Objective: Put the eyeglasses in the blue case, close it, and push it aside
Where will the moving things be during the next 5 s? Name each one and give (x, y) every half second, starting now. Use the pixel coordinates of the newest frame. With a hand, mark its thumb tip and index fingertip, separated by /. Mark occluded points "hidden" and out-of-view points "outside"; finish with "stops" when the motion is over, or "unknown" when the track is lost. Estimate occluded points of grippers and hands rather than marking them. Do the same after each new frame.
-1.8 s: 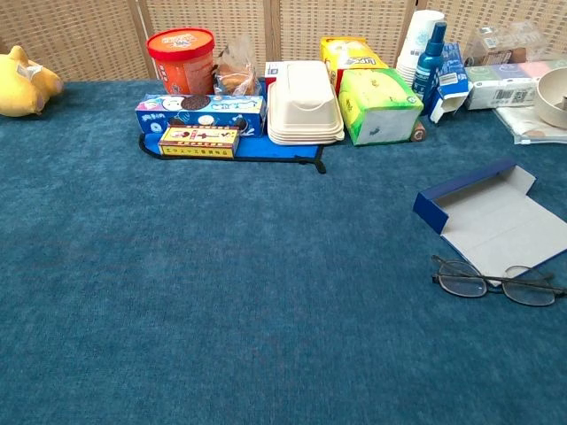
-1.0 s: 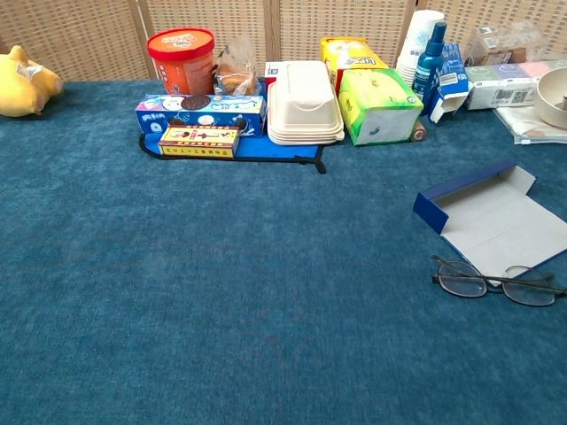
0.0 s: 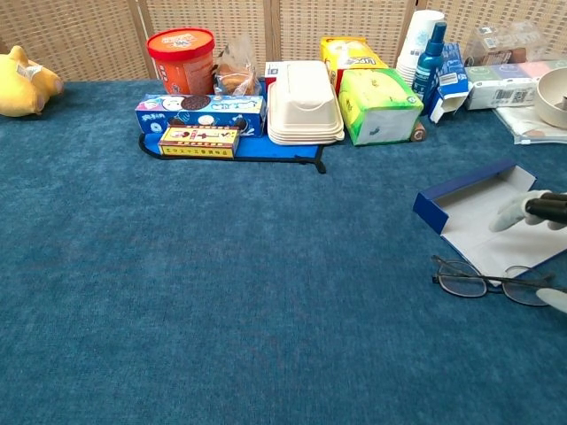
black-framed eyeglasses: (498, 282) (498, 282) (498, 282) (498, 282) (501, 282) (501, 280) (501, 276) (510, 256) (517, 236) (518, 217) (505, 199)
five-fingered robot hand: (538, 293)/(492, 228) (525, 295)/(493, 247) (523, 294)/(493, 253) (531, 291)/(508, 263) (536, 285)/(517, 262) (532, 281)/(528, 268) (526, 276)/(536, 268) (542, 248)/(557, 243) (547, 221)/(562, 218) (544, 199)/(558, 194) (526, 187)/(536, 179)

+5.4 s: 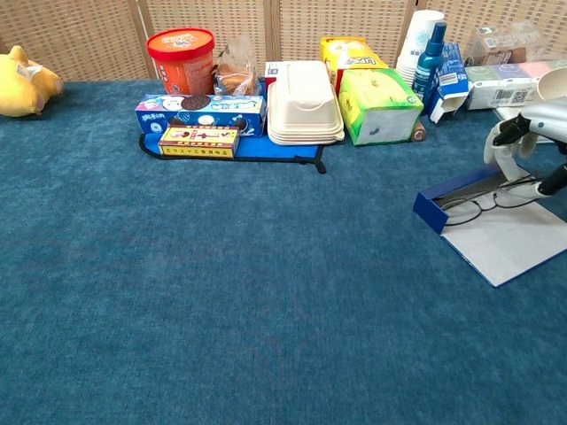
black-framed eyeglasses: (491, 200) (485, 196) (489, 200) (490, 210) (490, 216) (488, 215) (485, 213) (478, 208) (478, 208) (476, 205) (474, 203)
five-fingered robot hand: (509, 189)/(514, 181) (505, 186)/(492, 174) (509, 193)/(472, 162) (516, 208)/(468, 161) (521, 218)/(468, 160) (518, 217)/(465, 154) (506, 212)/(454, 148) (493, 204)/(442, 141) (487, 208)/(434, 144) (480, 203)/(430, 139) (486, 193)/(437, 128)

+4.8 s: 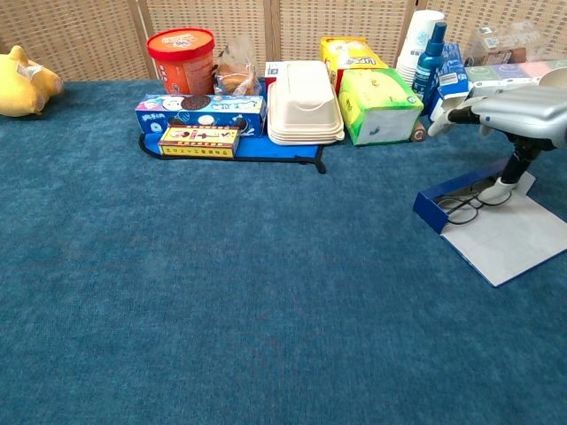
five-fingered robot hand: (479, 197)/(431, 134) (496, 186)/(446, 120) (479, 182)/(431, 115) (476, 189)/(431, 123) (474, 194)/(431, 128) (473, 191)/(429, 124) (490, 198)/(439, 131) (480, 201)/(432, 135) (478, 193)/(433, 135) (475, 167)/(437, 141) (472, 157)/(442, 155)

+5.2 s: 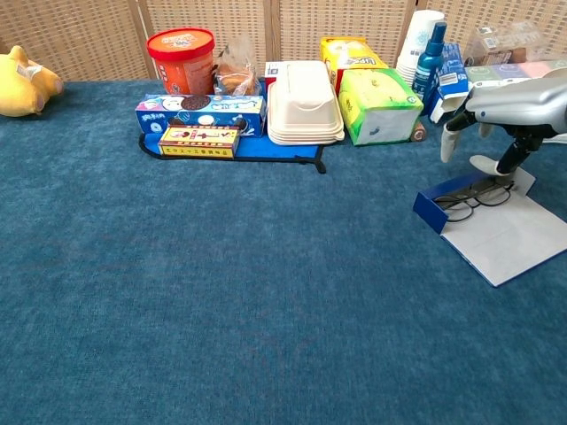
black-framed eyeglasses: (473, 201) (479, 205) (496, 221) (503, 238) (504, 244) (515, 255) (526, 263) (531, 280) (535, 300) (542, 322) (548, 333)
blue glasses case: (493, 220) (497, 226) (509, 246) (517, 266) (519, 273) (528, 285) (534, 295) (540, 313) (544, 334) (550, 350) (554, 359)
five-fingered robot hand: (471, 159)/(445, 161) (491, 173)/(474, 179) (512, 185)/(495, 193) (517, 202)/(499, 208) (509, 210)/(491, 214) (528, 218)/(506, 223) (548, 227)/(523, 231) (553, 241)/(527, 245) (561, 257)/(533, 261) (565, 273)/(543, 276) (565, 283)/(556, 286)

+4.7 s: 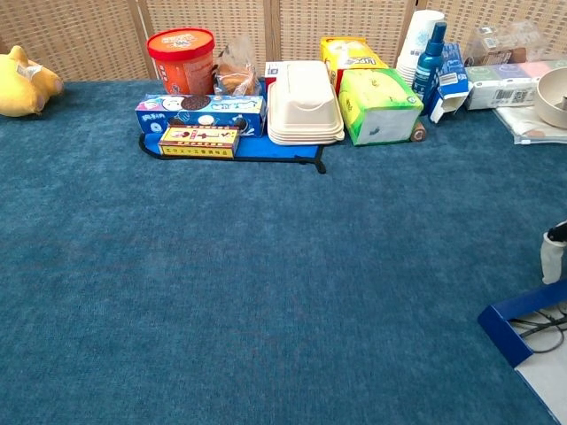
black-framed eyeglasses: (545, 330) (549, 335) (551, 337) (551, 337) (552, 340) (553, 344) stops
blue glasses case: (552, 355) (555, 361) (556, 364) (556, 364) (557, 366) (558, 369) stops
five-fingered robot hand: (565, 279)/(548, 282) (565, 285)/(562, 288) outside (565, 277)/(559, 282) outside outside outside outside outside outside outside

